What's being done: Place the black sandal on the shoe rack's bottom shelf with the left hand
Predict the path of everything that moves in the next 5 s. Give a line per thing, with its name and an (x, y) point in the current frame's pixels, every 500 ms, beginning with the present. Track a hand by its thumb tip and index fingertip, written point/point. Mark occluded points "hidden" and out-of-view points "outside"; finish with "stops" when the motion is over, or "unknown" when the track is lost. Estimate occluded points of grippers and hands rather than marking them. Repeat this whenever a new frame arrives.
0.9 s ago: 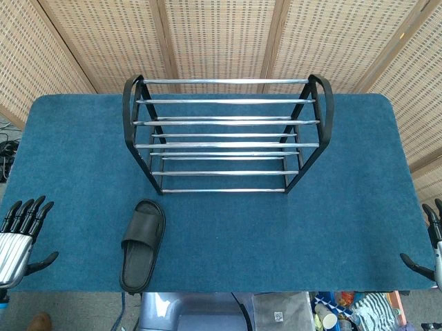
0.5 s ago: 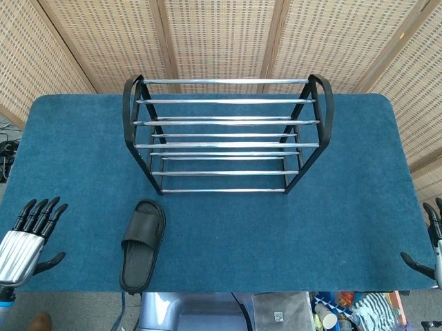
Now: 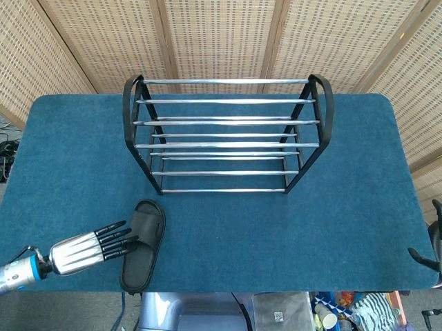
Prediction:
black sandal: (143, 246) (143, 246) (143, 246) (143, 245) (143, 245) (141, 244) (160, 245) (180, 226) (187, 204) (185, 187) (180, 177)
left robot hand: (124, 251)/(136, 248) (133, 262)/(154, 263) (140, 269)/(166, 272) (142, 269)/(167, 272) (143, 269)/(168, 272) (146, 270)/(160, 273) (160, 280)/(169, 286) (177, 262)/(184, 270) (186, 238)/(193, 245) (190, 219)/(200, 223) (186, 209)/(197, 211)
right robot hand: (408, 249)/(433, 200) (414, 248)/(439, 202) (418, 247)/(441, 203) (419, 247)/(441, 203) (418, 248)/(441, 203) (417, 248)/(441, 203) (415, 249)/(441, 203) (418, 250)/(441, 204) (421, 250)/(441, 205) stops

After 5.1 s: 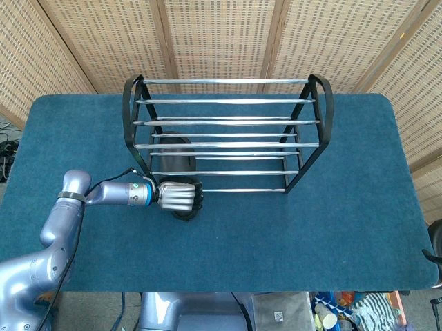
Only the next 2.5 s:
left robot hand: (185, 208)/(196, 210) (186, 204)/(208, 200) (182, 211)/(204, 210) (173, 225)/(194, 232) (140, 246)/(161, 246) (79, 234)/(88, 187)
right robot hand: (423, 250)/(441, 205) (423, 250)/(441, 205) (421, 251)/(441, 206) (416, 252)/(441, 206) (405, 255)/(428, 206) (404, 258)/(425, 208)

